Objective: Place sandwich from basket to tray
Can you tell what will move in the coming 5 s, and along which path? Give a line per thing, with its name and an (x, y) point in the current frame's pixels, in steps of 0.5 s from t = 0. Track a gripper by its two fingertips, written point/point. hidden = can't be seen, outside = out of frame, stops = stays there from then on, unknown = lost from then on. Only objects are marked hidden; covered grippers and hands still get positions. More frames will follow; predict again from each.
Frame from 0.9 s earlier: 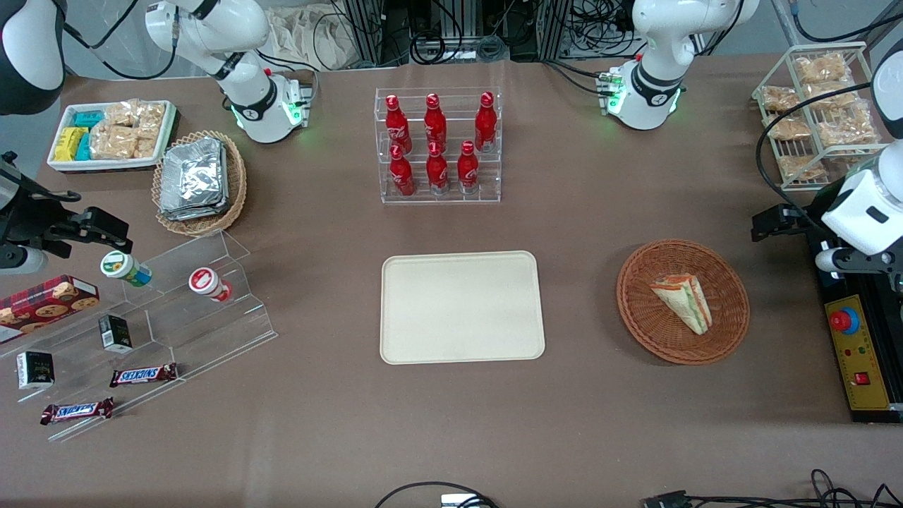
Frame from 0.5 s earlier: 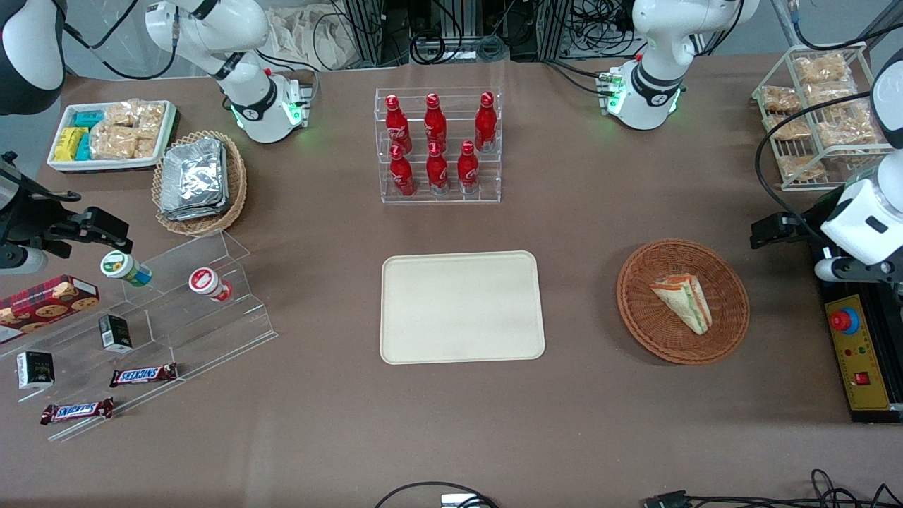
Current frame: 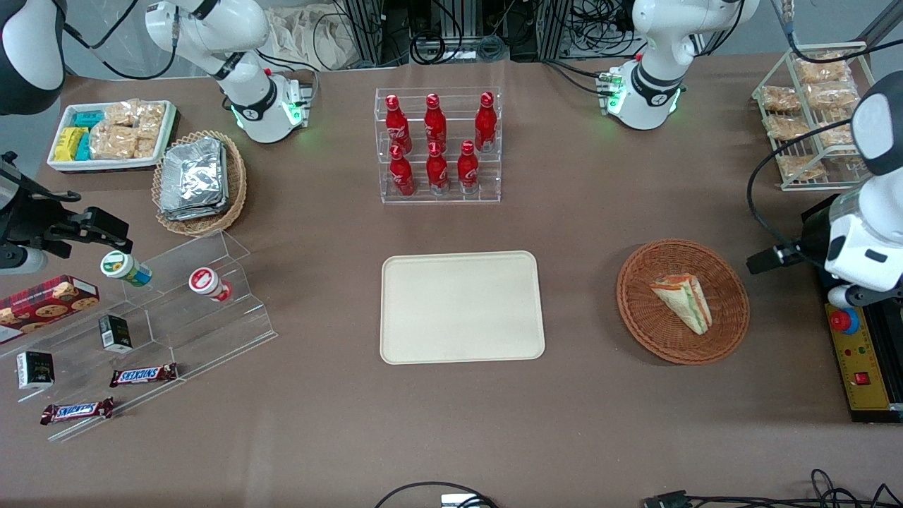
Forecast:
wrapped triangular sandwich: (684, 302) (684, 302) (684, 302) (684, 302) (685, 302) (689, 302) (604, 300) hidden hidden hidden (518, 319)
gripper: (752, 269)/(800, 252) (710, 296)/(745, 275) (687, 293)/(717, 273) (677, 303)/(705, 282) (685, 306)/(697, 296) (697, 301)/(703, 297) (603, 285)/(611, 284) (525, 289)/(532, 289) (517, 313)/(524, 313) (506, 314)/(535, 313) (546, 306)/(590, 301)

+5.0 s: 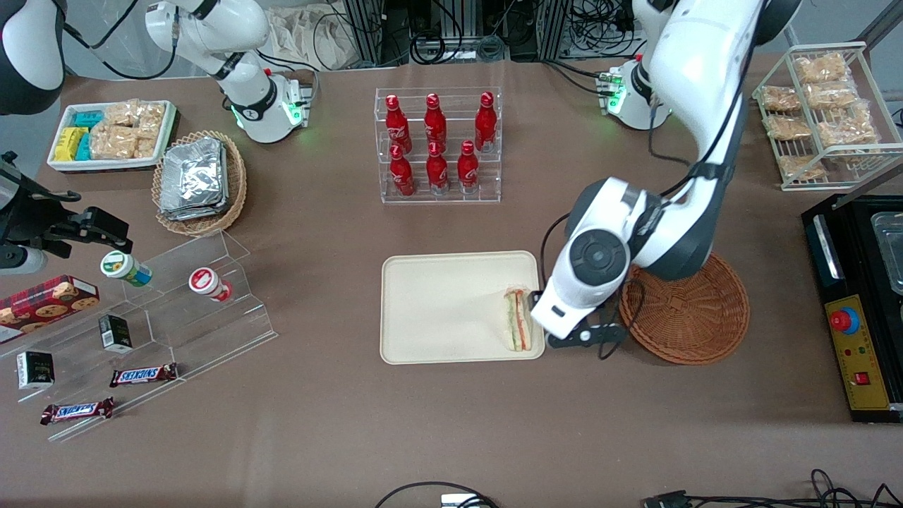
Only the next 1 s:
gripper: (545, 307)/(589, 301) (600, 256)/(645, 247) (669, 242)/(717, 231)

